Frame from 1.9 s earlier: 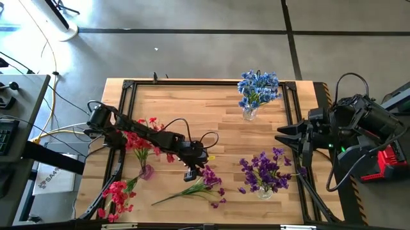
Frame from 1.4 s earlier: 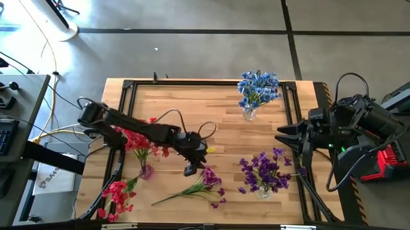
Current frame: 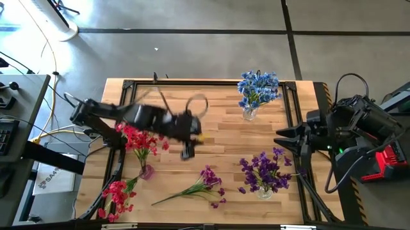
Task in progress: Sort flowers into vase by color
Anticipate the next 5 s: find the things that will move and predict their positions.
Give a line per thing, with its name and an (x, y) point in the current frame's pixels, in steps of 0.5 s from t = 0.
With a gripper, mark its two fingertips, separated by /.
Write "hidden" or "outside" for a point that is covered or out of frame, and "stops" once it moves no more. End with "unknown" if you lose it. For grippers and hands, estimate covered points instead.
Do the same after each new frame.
magenta flower bunch: (200, 188) (200, 188) (200, 188) (200, 188) (200, 188) (200, 188) (201, 184) (205, 164) (209, 145) (209, 132) (208, 131)
robot's left gripper: (203, 136)/(204, 143) (203, 114)/(204, 119) (200, 138)/(200, 142) (196, 128)/(197, 132) (185, 119)/(185, 124) (181, 121)/(181, 127) (177, 120)/(177, 125) (177, 120)/(177, 125) (178, 119)/(178, 124) (180, 118)/(180, 123) (186, 127)/(187, 131)
robot's right gripper: (274, 139)/(276, 133) (269, 143)/(271, 137) (258, 151)/(261, 145) (222, 126)/(227, 121) (202, 143)/(205, 136) (204, 164)/(203, 156) (206, 175)/(204, 170) (212, 165)/(212, 165) (216, 136)/(216, 136) (208, 125)/(211, 121) (200, 118)/(207, 112)

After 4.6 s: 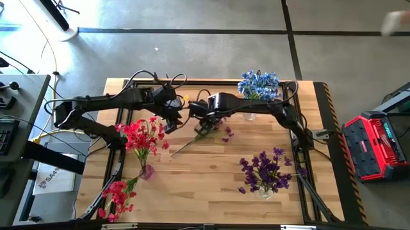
magenta flower bunch: (208, 131) (208, 131) (208, 131) (209, 131) (212, 125) (201, 98) (187, 77) (176, 60) (172, 52) (174, 53) (183, 67)
robot's left gripper: (181, 118)/(181, 124) (188, 128)/(189, 133) (194, 137)/(195, 142) (195, 138)/(195, 138) (196, 130)/(196, 130) (188, 116)/(188, 116) (185, 92)/(185, 92) (182, 86)/(182, 86) (179, 74)/(179, 74) (180, 81)/(180, 81) (187, 96)/(187, 96)
robot's right gripper: (207, 124)/(211, 119) (200, 116)/(208, 111) (202, 111)/(209, 106) (201, 112)/(208, 107) (207, 95)/(214, 90) (217, 108)/(221, 100) (222, 105)/(227, 98) (200, 109)/(204, 99) (220, 77)/(231, 69) (197, 93)/(204, 85) (181, 90)/(187, 82)

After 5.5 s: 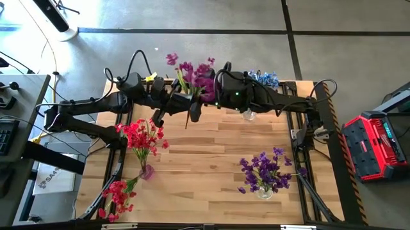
magenta flower bunch: (193, 82) (193, 82) (193, 82) (209, 80) (203, 83) (196, 84) (196, 81) (196, 76) (208, 79) (240, 90) (259, 107)
robot's left gripper: (192, 106)/(192, 106) (194, 107)/(194, 107) (194, 107)/(194, 107) (195, 102)/(194, 105) (198, 101)/(197, 106) (201, 109)/(200, 113) (200, 111)/(200, 111) (196, 100)/(196, 100) (196, 102)/(196, 103) (197, 102)/(195, 106) (197, 103)/(195, 107)
robot's right gripper: (175, 93)/(180, 85) (178, 90)/(178, 90) (178, 90)/(178, 90) (192, 89)/(192, 89) (190, 93)/(190, 93) (182, 94)/(182, 94) (182, 96)/(182, 95) (189, 98)/(194, 88) (191, 93)/(191, 93) (232, 106)/(232, 106) (257, 120)/(257, 120)

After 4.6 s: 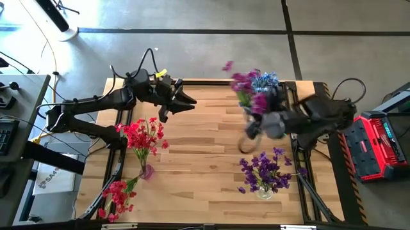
magenta flower bunch: (247, 93) (261, 111) (271, 134) (284, 158) (296, 182) (300, 187) (302, 164) (306, 153) (303, 166) (294, 174) (284, 178)
robot's left gripper: (197, 103)/(195, 106) (197, 103)/(195, 107) (198, 105)/(197, 108) (200, 101)/(199, 104) (200, 99)/(199, 102) (200, 98)/(200, 101) (203, 101)/(203, 104) (204, 106)/(204, 109) stops
robot's right gripper: (243, 107)/(243, 107) (259, 125)/(259, 125) (269, 136)/(269, 136) (283, 154)/(283, 154) (288, 201)/(288, 201) (291, 190)/(291, 190) (293, 171)/(293, 171) (296, 165)/(296, 165) (288, 179)/(288, 179) (284, 183)/(284, 183) (275, 189)/(275, 189)

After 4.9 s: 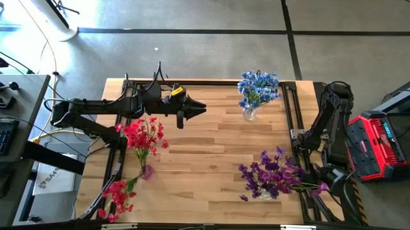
magenta flower bunch: (287, 178) (278, 179) (285, 185) (285, 187) (289, 188) (288, 187) (289, 185) (291, 181) (293, 178) (292, 177) (293, 175)
dark purple flower bunch: (264, 176) (262, 182) (265, 183) (266, 184) (266, 184) (266, 185) (266, 185) (266, 185) (267, 185) (269, 188) (269, 188)
robot's left gripper: (206, 106)/(207, 109) (206, 104)/(207, 107) (206, 103)/(206, 107) (206, 106)/(207, 109) (206, 107)/(207, 110) (207, 108)/(207, 111) (206, 105)/(207, 109) (202, 99)/(203, 102) (200, 94)/(202, 97) (201, 87)/(202, 91) (200, 82)/(201, 86)
robot's right gripper: (277, 188)/(277, 188) (272, 188)/(271, 185) (279, 199)/(275, 191) (280, 195)/(276, 186) (286, 200)/(280, 190) (284, 197)/(278, 186) (287, 195)/(283, 185) (284, 171)/(287, 163) (276, 149)/(277, 143) (281, 131)/(279, 128) (286, 128)/(284, 120)

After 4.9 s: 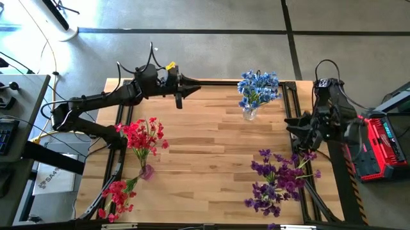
robot's left gripper: (200, 83)/(201, 86) (198, 75)/(199, 79) (199, 79)/(200, 82) (197, 90)/(197, 90) (186, 97)/(186, 97) (185, 107)/(185, 107) (186, 112)/(186, 112) (184, 113)/(184, 113) (184, 111)/(184, 111) (183, 112)/(183, 112) (180, 113)/(180, 113)
robot's right gripper: (287, 128)/(284, 122) (275, 131)/(275, 121) (264, 125)/(266, 114) (266, 115)/(266, 114) (270, 118)/(270, 118) (267, 122)/(267, 122) (267, 121)/(267, 121) (274, 118)/(274, 118) (264, 125)/(264, 125) (272, 123)/(272, 123) (265, 129)/(265, 129)

